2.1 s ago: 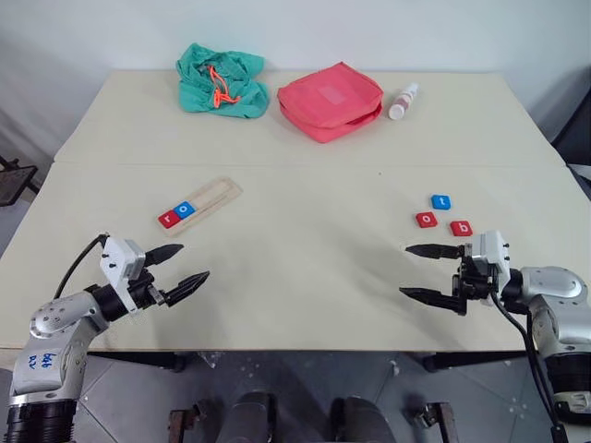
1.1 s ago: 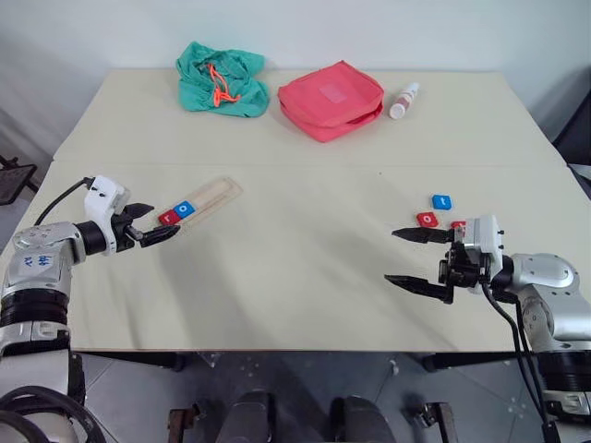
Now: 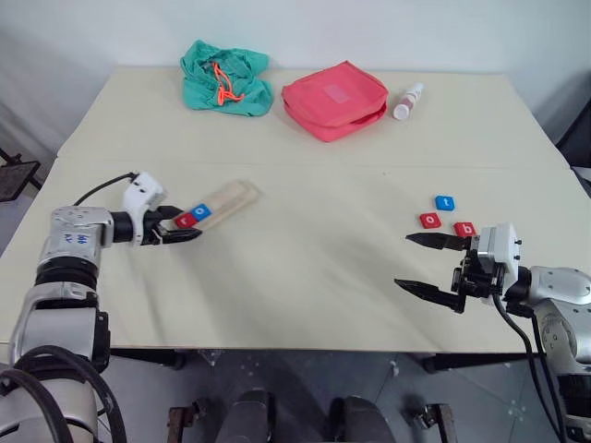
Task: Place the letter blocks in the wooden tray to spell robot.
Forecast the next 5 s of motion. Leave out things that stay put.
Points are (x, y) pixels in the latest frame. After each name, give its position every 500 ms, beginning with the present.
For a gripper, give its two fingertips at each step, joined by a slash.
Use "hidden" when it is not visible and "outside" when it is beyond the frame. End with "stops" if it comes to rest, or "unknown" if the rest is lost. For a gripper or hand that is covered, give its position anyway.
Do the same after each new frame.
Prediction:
wooden tray: (217, 208) (278, 236) (325, 263) (349, 279) (349, 280) (348, 280) (346, 280) stops
red letter r block: (186, 221) (241, 242) (287, 262) (310, 274) (310, 274) (310, 274) (307, 275) stops
blue letter o block: (200, 212) (258, 237) (305, 260) (329, 274) (329, 275) (328, 275) (326, 275) stops
red letter b block: (464, 229) (466, 230) (466, 230) (466, 230) (466, 230) (466, 229) (462, 228) (462, 227) (461, 226) (457, 224) (450, 234)
left gripper: (186, 212)/(202, 232) (245, 231)/(255, 257) (292, 250)/(298, 281) (316, 261)/(320, 295) (312, 245)/(317, 287) (289, 230)/(293, 278) (265, 249)/(266, 298) (266, 255)/(266, 306) (267, 262)/(267, 314) stops
right gripper: (405, 237)/(394, 281) (417, 245)/(407, 288) (427, 253)/(418, 296) (431, 258)/(422, 301) (441, 252)/(426, 290) (480, 236)/(443, 255) (495, 252)/(455, 256) (489, 236)/(451, 238) (484, 219)/(448, 221) (472, 223)/(444, 226) (460, 234)/(440, 236)

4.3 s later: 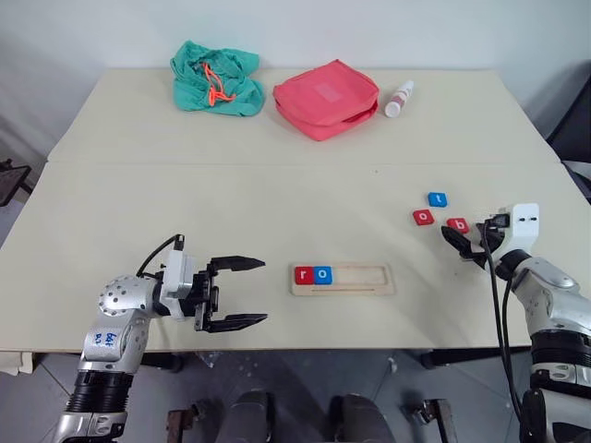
red letter b block: (457, 225) (457, 223) (440, 251) (426, 272) (425, 271) (428, 272) (397, 252) (363, 254) (352, 265) (342, 275) (342, 275)
right gripper: (475, 223)/(441, 226) (467, 223)/(448, 226) (450, 251)/(428, 252) (440, 271)/(408, 271) (446, 258)/(421, 289) (428, 255)/(419, 290) (399, 241)/(394, 265) (365, 243)/(362, 266) (353, 249)/(353, 278) (341, 256)/(344, 290) (390, 251)/(379, 282)

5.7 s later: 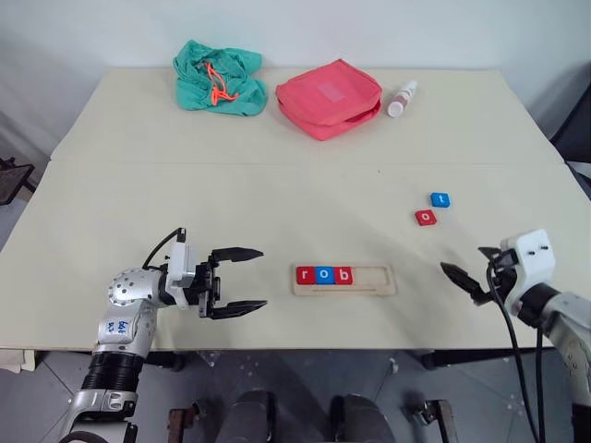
red letter o block: (426, 218) (429, 219) (425, 217) (421, 216) (423, 223) (424, 247) (419, 266) (418, 270) (419, 270) (408, 270) (390, 270)
right gripper: (477, 248)/(440, 263) (477, 248)/(438, 262) (448, 222)/(411, 228) (434, 212)/(400, 215) (433, 219)/(410, 221) (443, 236)/(412, 238) (448, 249)/(410, 252) (445, 249)/(413, 270) (423, 255)/(406, 285) (407, 256)/(395, 286) (388, 258)/(380, 283)

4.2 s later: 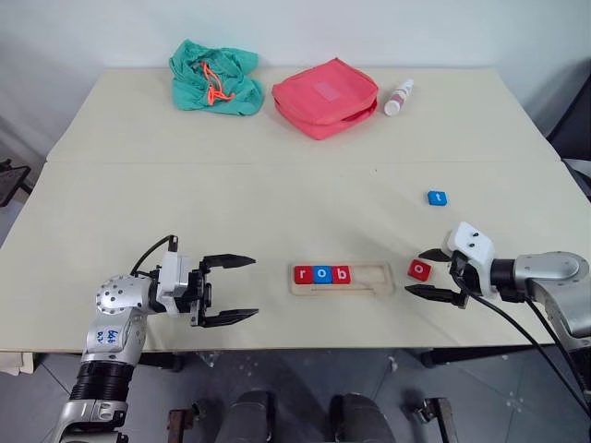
red letter o block: (419, 270) (401, 270) (383, 270) (365, 272) (363, 273) (362, 274) (362, 274) (360, 274) (358, 274) stops
right gripper: (418, 256)/(404, 288) (399, 257)/(389, 285) (380, 258)/(373, 282) (360, 261)/(357, 281) (356, 257)/(355, 286) (353, 252)/(352, 290) (368, 261)/(366, 280) (372, 269)/(371, 274) (369, 253)/(368, 257) (405, 229)/(392, 237) (457, 226)/(424, 236)

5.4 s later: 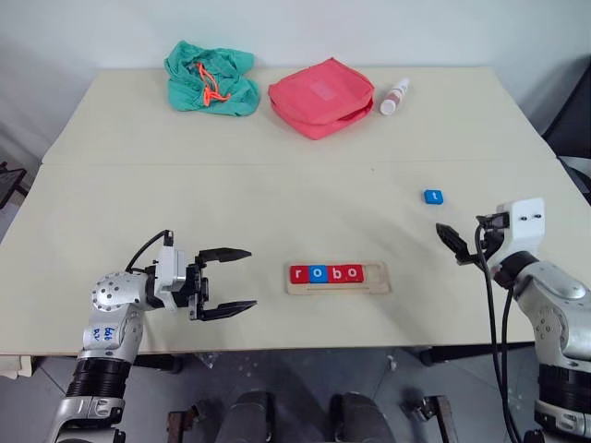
blue letter t block: (433, 197) (433, 197) (428, 195) (421, 199) (411, 247) (416, 262) (411, 268) (411, 267) (412, 265) (397, 265) (375, 268)
left gripper: (252, 254)/(258, 302) (251, 256)/(258, 304) (250, 258)/(259, 306) (252, 256)/(260, 305) (244, 265)/(247, 315) (249, 261)/(251, 311) (248, 262)/(251, 311) (250, 263)/(253, 313) (250, 267)/(254, 318) (249, 267)/(255, 317) (248, 263)/(254, 313)
right gripper: (476, 219)/(436, 223) (445, 187)/(412, 188) (440, 192)/(406, 196) (431, 197)/(411, 199) (422, 246)/(400, 249) (428, 261)/(405, 263) (433, 258)/(399, 263) (423, 255)/(399, 268) (415, 255)/(404, 272) (397, 255)/(392, 274) (373, 258)/(370, 278)

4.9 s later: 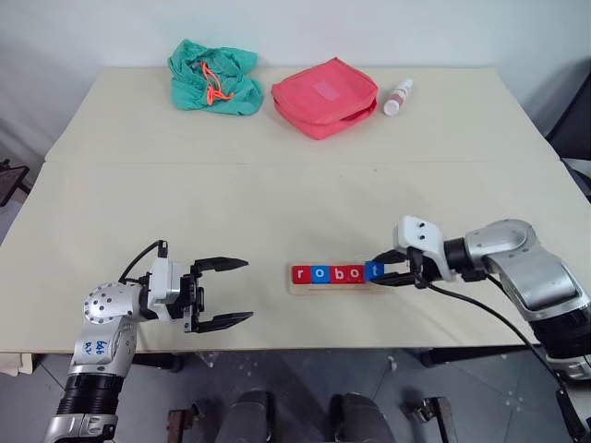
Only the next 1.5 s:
left gripper: (248, 263)/(254, 313) (244, 258)/(252, 305) (239, 251)/(250, 296) (234, 244)/(248, 286)
right gripper: (373, 259)/(370, 281) (386, 254)/(382, 279) (403, 249)/(396, 280) (420, 244)/(410, 281)

